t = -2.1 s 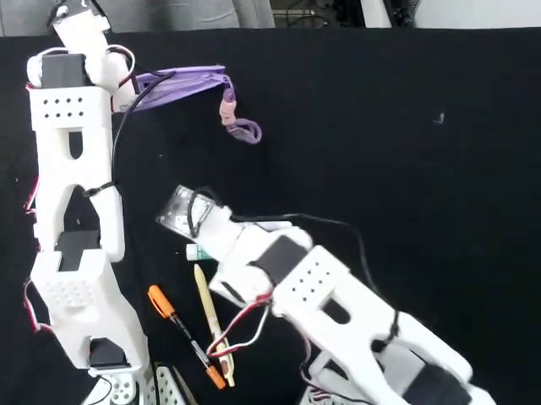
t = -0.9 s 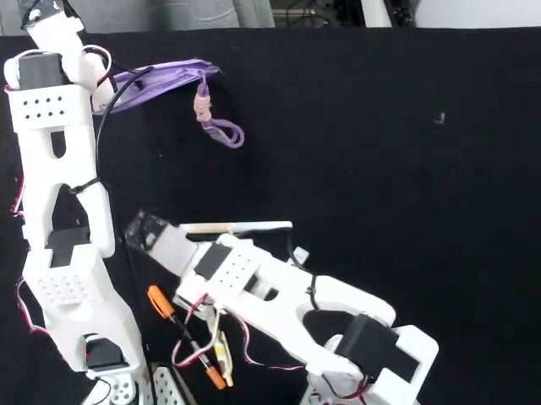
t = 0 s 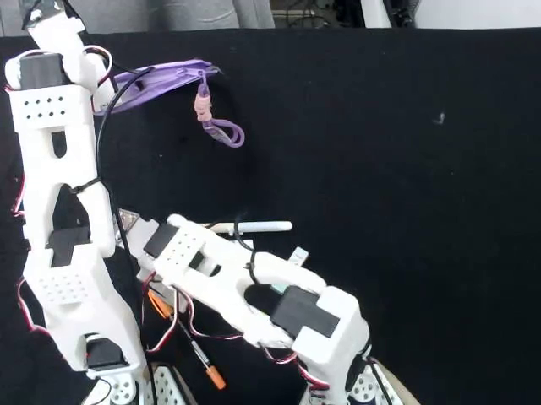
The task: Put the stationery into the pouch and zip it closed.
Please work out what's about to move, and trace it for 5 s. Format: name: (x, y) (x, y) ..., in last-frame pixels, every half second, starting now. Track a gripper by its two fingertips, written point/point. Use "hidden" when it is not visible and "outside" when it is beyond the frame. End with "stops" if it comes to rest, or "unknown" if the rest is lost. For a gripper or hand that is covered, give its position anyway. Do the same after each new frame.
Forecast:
purple mesh pouch: (157, 86) (157, 86) (157, 86) (158, 88) (164, 89) (179, 96) (195, 111) (210, 129) stops
cream yellow pen: hidden (230, 307) (247, 292) (255, 248) (236, 188) (235, 144) (229, 114) (222, 113) (222, 114) (222, 107) (228, 100)
left gripper: (116, 103)/(118, 94) (116, 103)/(118, 94) (116, 103)/(118, 95) (116, 105)/(118, 97) (122, 104)/(123, 95) (136, 108)/(138, 100) (153, 124)/(154, 115) (164, 139)/(166, 130) stops
right gripper: (192, 289)/(200, 279) (188, 285)/(195, 275) (202, 260)/(210, 251) (220, 213)/(231, 205) (202, 151)/(216, 143) (198, 104)/(215, 95) (204, 73)/(222, 62) (217, 81)/(235, 70) (216, 82)/(234, 71) (217, 78)/(235, 66) (211, 69)/(229, 58)

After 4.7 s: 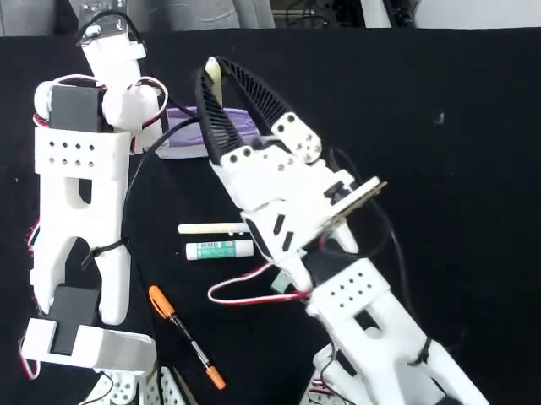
purple mesh pouch: (210, 132) (212, 132) (218, 132) (236, 134) (243, 137) (236, 136) (233, 134) (223, 134) (205, 127) (190, 124) (183, 121)
cream yellow pen: (217, 98) (235, 101) (249, 102) (252, 101) (252, 107) (243, 113) (245, 126) (243, 135) hidden hidden hidden
left gripper: (164, 141)/(166, 132) (164, 141)/(166, 132) (170, 142)/(172, 134) (195, 147)/(198, 139) (204, 150)/(206, 142) (190, 150)/(192, 142) (180, 148)/(181, 139) (172, 145)/(174, 137) (155, 139)/(156, 130) (139, 137)/(140, 128) (132, 134)/(133, 126)
right gripper: (200, 68)/(217, 57) (219, 70)/(237, 59) (233, 70)/(252, 60) (238, 68)/(256, 59) (238, 77)/(256, 67) (225, 86)/(242, 76) (226, 107)/(257, 88) (218, 123)/(266, 89) (219, 133)/(252, 104) (209, 194)/(230, 163) (188, 265)/(211, 232)

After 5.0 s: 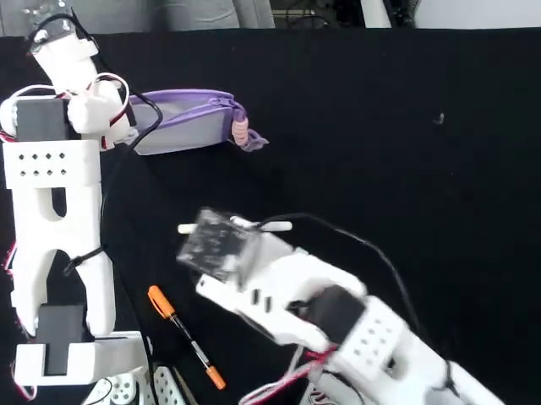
purple mesh pouch: (183, 121) (172, 120) (169, 120) (166, 120) (166, 120) (166, 120) (166, 120) (166, 120) (169, 120) (172, 120) (179, 120)
orange capped pen: (186, 336) (186, 336) (186, 336) (186, 336) (186, 336) hidden hidden (252, 235) (240, 198) (221, 138) (209, 102)
left gripper: (132, 134)/(133, 126) (121, 133)/(122, 125) (118, 133)/(118, 125) (115, 133)/(116, 125) (115, 133)/(116, 125) (115, 133)/(116, 125) (115, 133)/(116, 125) (115, 133)/(116, 125) (119, 134)/(120, 125) (122, 134)/(123, 126) (131, 135)/(132, 126)
right gripper: (188, 265)/(211, 232) (169, 305)/(191, 272) (167, 313)/(189, 282) (166, 319)/(187, 291) (168, 315)/(185, 295) (176, 297)/(184, 287) (193, 253)/(204, 243) (211, 209)/(224, 200) (206, 158)/(223, 147) (190, 102)/(209, 90) (187, 77)/(207, 65)

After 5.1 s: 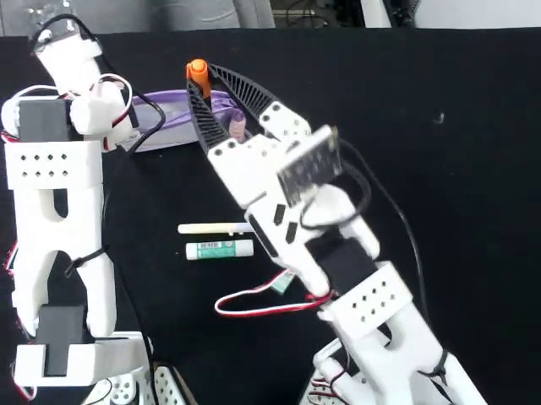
orange capped pen: (208, 98) (201, 83) (183, 94) hidden hidden hidden hidden hidden hidden hidden hidden
pastel white pen: (235, 228) (235, 228) (235, 228) (235, 228) (235, 228) (235, 228) hidden hidden hidden (262, 228) (281, 202)
left gripper: (134, 135)/(135, 127) (138, 136)/(139, 127) (138, 136)/(139, 127) (134, 135)/(135, 127) (130, 135)/(131, 127) (127, 134)/(128, 126) (124, 134)/(125, 126) stops
right gripper: (188, 76)/(209, 64) (186, 68)/(211, 56) (166, 76)/(184, 64) (178, 86)/(209, 62) (199, 114)/(237, 81) (202, 187)/(233, 148) (193, 233)/(211, 193) (199, 240)/(208, 211) (203, 232)/(207, 221) (225, 216)/(231, 205) (239, 192)/(245, 181)

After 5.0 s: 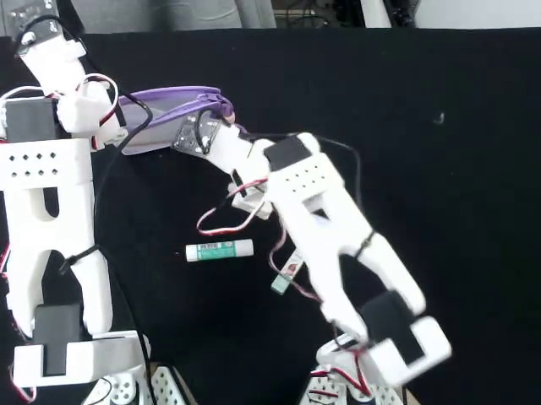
pastel white pen: (281, 202) hidden (186, 116) (197, 101) (193, 100) (189, 98) hidden hidden hidden hidden hidden
right gripper: (239, 192)/(245, 181) (206, 153)/(216, 138) (142, 99)/(156, 79) (172, 75)/(193, 62) (171, 77)/(193, 61) (170, 80)/(193, 61) (171, 79)/(201, 56) (188, 97)/(226, 66) (207, 162)/(236, 123) (204, 235)/(216, 194) (207, 264)/(211, 231)

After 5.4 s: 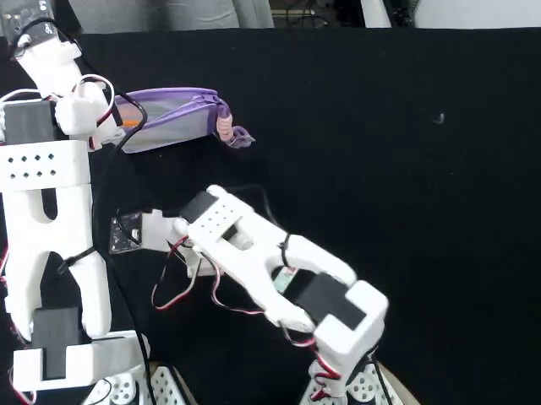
green and white glue stick: (220, 250) hidden (255, 211) hidden hidden (152, 120) (150, 103) (157, 74) (160, 75) (162, 85) (163, 93)
right gripper: (208, 260)/(211, 240) (215, 243)/(221, 225) (230, 222)/(239, 205) (235, 205)/(245, 189) (199, 182)/(209, 164) (143, 135)/(155, 115) (128, 111)/(147, 84) (139, 74)/(165, 54) (143, 73)/(169, 56) (144, 82)/(169, 65) (145, 89)/(169, 73)

